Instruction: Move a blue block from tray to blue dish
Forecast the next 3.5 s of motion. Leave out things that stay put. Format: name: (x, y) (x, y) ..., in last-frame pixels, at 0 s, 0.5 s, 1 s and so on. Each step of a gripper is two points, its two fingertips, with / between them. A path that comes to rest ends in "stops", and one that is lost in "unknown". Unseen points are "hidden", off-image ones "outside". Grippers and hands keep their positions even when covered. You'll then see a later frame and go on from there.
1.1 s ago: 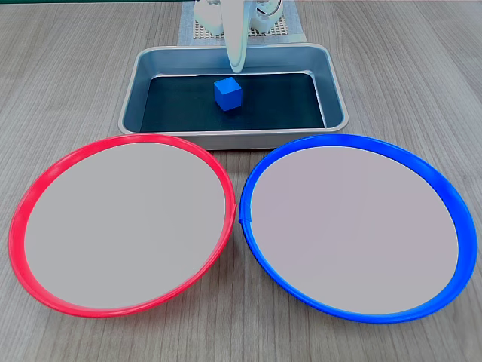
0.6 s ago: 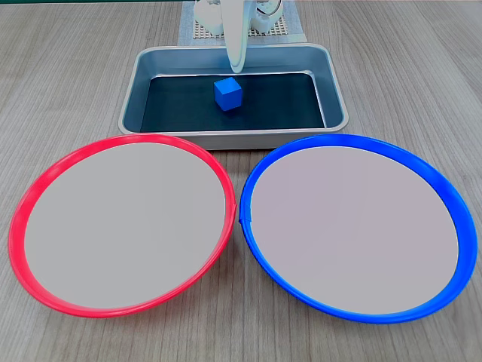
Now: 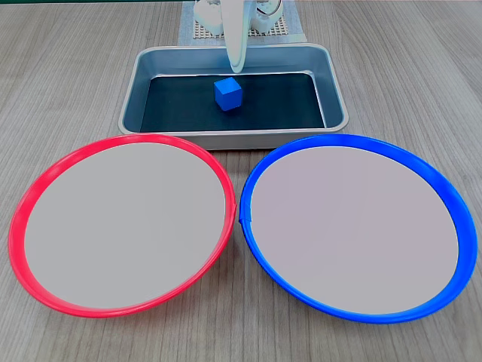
blue block: (227, 94) (227, 94) (227, 94) (226, 93) (260, 121) (323, 181) (342, 217) (360, 252)
white robot gripper: (237, 72)/(236, 66) (227, 58)/(228, 48) (219, 61)/(231, 57) (216, 81)/(239, 93) (252, 116)/(275, 132) (292, 147)/(320, 161) (265, 112)/(279, 117) (237, 77)/(238, 72)

